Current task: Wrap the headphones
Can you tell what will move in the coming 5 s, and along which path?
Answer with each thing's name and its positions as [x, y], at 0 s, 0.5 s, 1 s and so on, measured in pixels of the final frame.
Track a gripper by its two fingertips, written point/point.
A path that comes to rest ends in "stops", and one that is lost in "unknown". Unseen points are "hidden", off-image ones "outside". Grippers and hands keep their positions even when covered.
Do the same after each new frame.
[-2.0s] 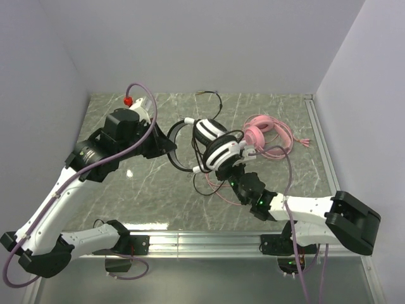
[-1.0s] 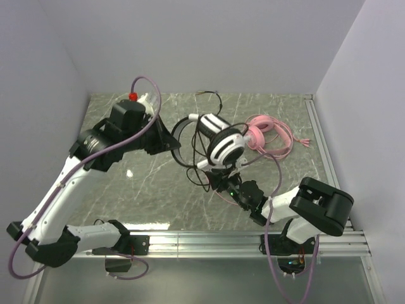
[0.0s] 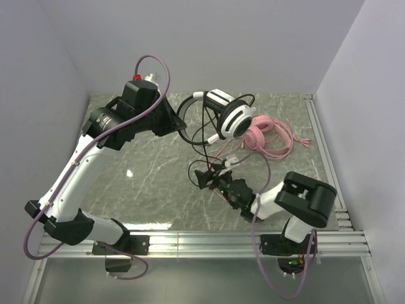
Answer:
black and white headphones: [218, 118] [221, 118] [223, 118] [214, 119] [202, 103] [196, 98] [190, 93] [182, 92] [190, 93] [203, 122] [207, 153]
left gripper: [187, 125]/[182, 129] [189, 126]/[185, 130] [191, 126]/[187, 130] [181, 125]/[176, 129] [171, 113]/[166, 116] [166, 108]/[161, 112] [161, 104]/[157, 108] [156, 101]/[152, 105] [158, 101]/[154, 106] [175, 125]/[171, 129] [180, 145]/[176, 148]
right gripper: [195, 172]/[197, 170] [198, 159]/[201, 157] [207, 151]/[210, 149] [217, 159]/[220, 157] [213, 168]/[216, 166] [216, 169]/[219, 167] [219, 169]/[221, 167] [223, 170]/[225, 168] [223, 169]/[226, 167] [222, 167]/[225, 165] [231, 148]/[233, 145]

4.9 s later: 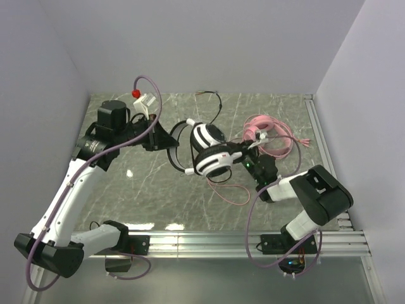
black and white headphones: [206, 149] [215, 174] [213, 190] [212, 171] [212, 150] [208, 136] [204, 136] [206, 133] [204, 139] [201, 142] [206, 131]
left gripper: [179, 144]/[175, 147] [188, 154]/[183, 158] [189, 173]/[183, 176] [198, 164]/[193, 167] [200, 149]/[194, 152] [188, 135]/[183, 138] [182, 137]/[177, 140] [185, 138]/[180, 141] [182, 140]/[177, 143] [178, 140]/[173, 143] [178, 132]/[173, 135]
right gripper: [232, 148]/[235, 146] [223, 146]/[225, 144] [230, 147]/[231, 144] [232, 143]/[233, 140] [227, 142]/[228, 139] [210, 146]/[211, 143] [201, 148]/[202, 145] [204, 143]/[204, 139] [201, 157]/[202, 154] [197, 172]/[198, 170] [194, 175]/[196, 173]

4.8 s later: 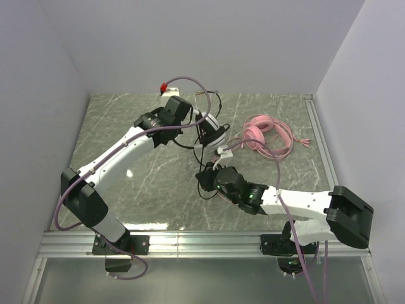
black and white headphones: [205, 133] [209, 127] [213, 122] [217, 116] [222, 117] [224, 119] [227, 120] [227, 129] [226, 140] [228, 148] [227, 159]
left gripper: [177, 134]/[171, 137] [180, 128]/[175, 131] [184, 122]/[179, 125] [188, 117]/[182, 120] [188, 116]/[183, 120] [188, 117]/[183, 120] [191, 117]/[186, 120] [193, 125]/[187, 128] [193, 137]/[188, 140] [197, 145]/[192, 148] [197, 152]/[192, 155]
right gripper: [196, 176]/[197, 174] [191, 174]/[193, 171] [187, 171]/[189, 169] [183, 169]/[185, 167] [198, 171]/[200, 169] [209, 172]/[212, 170] [216, 174]/[218, 172] [221, 172]/[224, 170] [228, 163]/[230, 161] [238, 152]/[241, 149] [241, 137]/[243, 135]

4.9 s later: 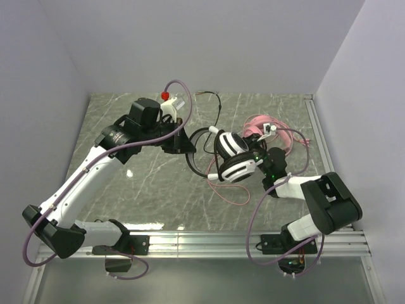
black and white headphones: [227, 156] [227, 167] [230, 174] [228, 178] [223, 190] [222, 182] [223, 182] [223, 182] [223, 182] [222, 182] [222, 187]
left gripper: [196, 149]/[191, 153] [199, 158]/[194, 160] [202, 163]/[196, 165] [200, 166]/[194, 168] [196, 173]/[191, 176] [193, 166]/[187, 168] [194, 166]/[188, 168] [194, 166]/[188, 168] [194, 166]/[188, 168] [194, 167]/[188, 169] [194, 170]/[189, 172]
right gripper: [242, 140]/[244, 137] [239, 130]/[241, 128] [242, 120]/[244, 118] [248, 111]/[250, 109] [254, 105]/[256, 103] [251, 105]/[254, 103] [241, 140]/[245, 136] [228, 157]/[235, 143] [226, 156]/[232, 142] [227, 155]/[230, 151] [236, 117]/[238, 114]

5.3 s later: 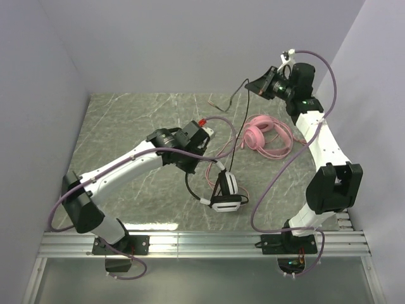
black and white headphones: [221, 187] [221, 187] [226, 175] [229, 162] [227, 142] [221, 117] [213, 105] [205, 92] [206, 104] [213, 120] [215, 127]
left gripper: [194, 172]/[189, 174] [197, 172]/[191, 174] [201, 163]/[195, 164] [203, 153]/[197, 155] [198, 141]/[193, 142] [194, 123]/[189, 125] [184, 110]/[180, 114] [175, 98]/[171, 103] [176, 108]/[172, 113] [183, 120]/[179, 125] [185, 124]/[182, 129]
right gripper: [245, 87]/[247, 85] [245, 87]/[247, 85] [250, 79]/[252, 77] [255, 75]/[257, 72] [255, 94]/[256, 90] [241, 129]/[243, 126] [234, 141]/[236, 138] [227, 153]/[229, 151] [226, 147]/[228, 145] [227, 143]/[229, 140] [227, 142]/[229, 139]

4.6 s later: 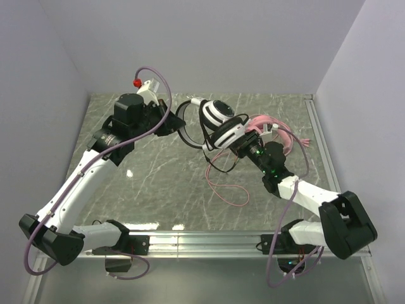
black and white headphones: [215, 125] [215, 127] [214, 124] [213, 121] [212, 117] [213, 116] [214, 115] [215, 116] [216, 117] [218, 116] [221, 114]
left gripper: [185, 123]/[182, 128] [185, 125]/[182, 129] [183, 123]/[179, 127] [181, 120]/[176, 124] [178, 118]/[174, 121] [180, 117]/[175, 120] [181, 116]/[176, 119] [182, 117]/[177, 120] [183, 118]/[178, 121] [186, 118]/[181, 121] [189, 117]/[184, 120]
right gripper: [227, 142]/[230, 139] [227, 142]/[229, 139] [226, 142]/[229, 140] [226, 143]/[229, 140] [226, 144]/[230, 142] [213, 153]/[223, 145] [203, 154]/[215, 146] [205, 151]/[213, 146] [213, 150]/[217, 147] [213, 153]/[216, 151] [214, 156]/[216, 155]

